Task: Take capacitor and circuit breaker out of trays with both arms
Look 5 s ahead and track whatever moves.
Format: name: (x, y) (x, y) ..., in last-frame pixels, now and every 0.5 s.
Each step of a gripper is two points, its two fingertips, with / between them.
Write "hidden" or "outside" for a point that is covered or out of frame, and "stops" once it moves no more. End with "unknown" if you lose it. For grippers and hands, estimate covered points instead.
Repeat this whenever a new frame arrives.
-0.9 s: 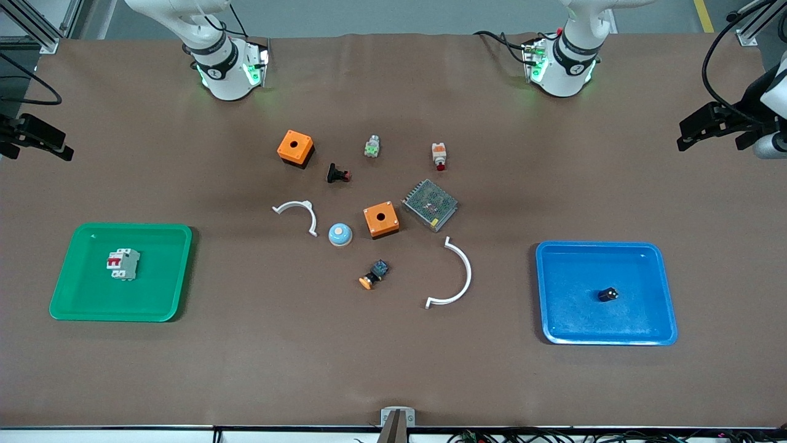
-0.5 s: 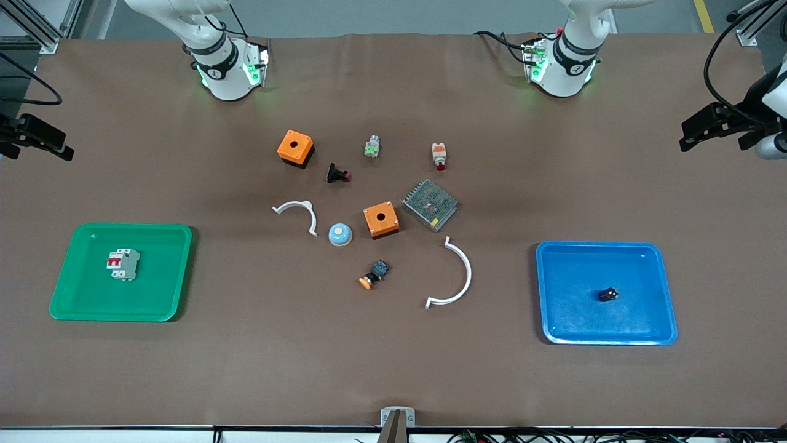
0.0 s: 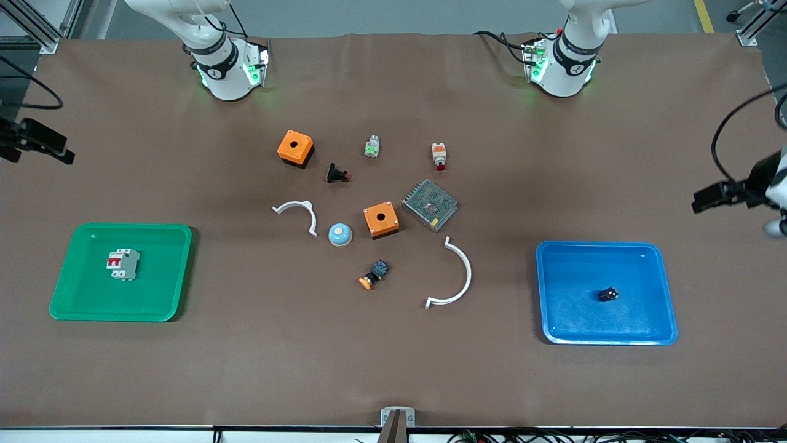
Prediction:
white and red circuit breaker: (123, 263) (123, 263) (123, 263) (123, 263) (123, 263) (121, 263) (120, 263) (145, 263) (194, 268) (233, 272) (258, 276)
small black capacitor: (607, 294) (607, 294) (607, 294) (607, 294) (607, 294) (581, 282) (552, 270) (485, 260) (425, 256) (428, 260) (430, 262)
robot's left gripper: (696, 208)/(746, 203) (657, 268)/(697, 264) (622, 284)/(653, 281) (604, 294)/(631, 292) (604, 294)/(618, 293) (607, 295)/(619, 294) (570, 274)/(583, 272) (484, 261)/(496, 256) (432, 261)/(443, 257) (420, 268)/(442, 259) (482, 281)/(519, 271)
robot's right gripper: (23, 160)/(72, 161) (71, 232)/(113, 235) (61, 254)/(100, 255) (87, 265)/(123, 265) (98, 265)/(130, 264) (107, 267)/(139, 266) (117, 267)/(131, 266) (116, 263)/(131, 262) (196, 269)/(210, 270) (242, 277)/(256, 279) (252, 277)/(267, 279)

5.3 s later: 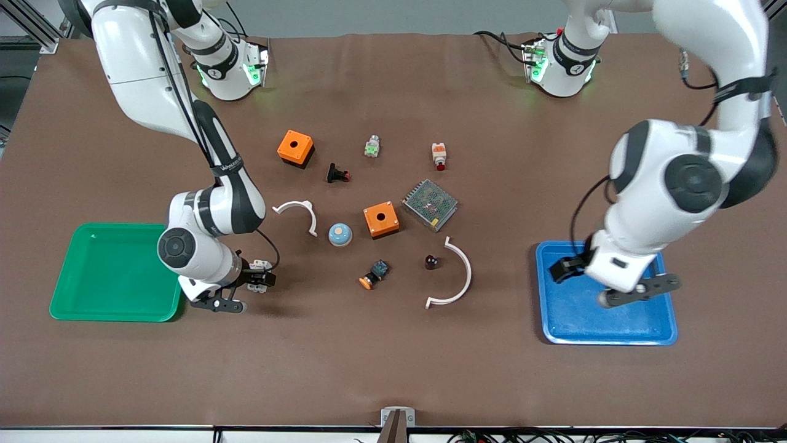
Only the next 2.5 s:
robot's left gripper: (561, 279)/(601, 268) (654, 240)/(701, 232) (708, 183)/(763, 177) (702, 147)/(756, 141) (692, 139)/(747, 134) (675, 136)/(728, 134)
robot's right gripper: (239, 279)/(269, 283) (182, 274)/(217, 277) (105, 250)/(143, 251) (77, 206)/(119, 207) (45, 196)/(92, 198) (43, 186)/(89, 187)

